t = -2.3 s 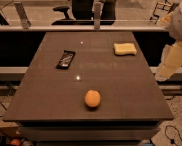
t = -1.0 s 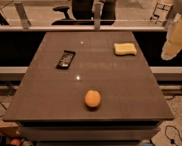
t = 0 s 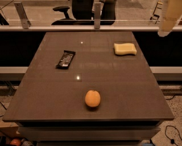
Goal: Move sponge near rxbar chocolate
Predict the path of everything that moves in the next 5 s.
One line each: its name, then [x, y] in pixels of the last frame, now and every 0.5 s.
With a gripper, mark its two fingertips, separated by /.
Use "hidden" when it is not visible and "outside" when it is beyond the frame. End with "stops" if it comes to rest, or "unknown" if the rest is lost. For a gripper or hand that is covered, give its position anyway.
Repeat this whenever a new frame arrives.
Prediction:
robot gripper: [162, 35]/[157, 0] [157, 28]/[151, 0] [153, 24]/[145, 0] [146, 26]/[137, 0] [139, 30]/[131, 0] [133, 37]/[124, 4] [130, 40]/[121, 8] [129, 46]/[121, 17] [127, 53]/[122, 29] [127, 55]/[122, 33] [125, 57]/[120, 36]

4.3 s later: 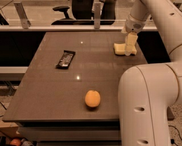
robot gripper: [127, 54]/[122, 32] [125, 57]/[121, 35] [124, 59]/[120, 39] [123, 60]/[119, 42] [122, 59]/[119, 44] [121, 56]/[120, 45] [120, 55]/[120, 45] [120, 53]/[119, 44] [120, 52]/[120, 42] [121, 53]/[120, 42] [121, 56]/[121, 44]

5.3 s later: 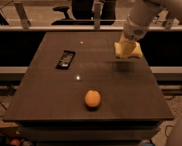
yellow sponge: [128, 50] [130, 55] [130, 60] [128, 65] [125, 70] [122, 76] [118, 80] [117, 83] [117, 84] stops
robot gripper: [123, 58]/[122, 46] [124, 63]/[124, 50] [124, 68]/[123, 54] [122, 73]/[122, 59] [120, 79]/[120, 65] [116, 84]/[116, 70] [113, 89]/[113, 74] [111, 92]/[112, 77] [111, 93]/[112, 78] [111, 94]/[112, 79] [113, 99]/[111, 73]

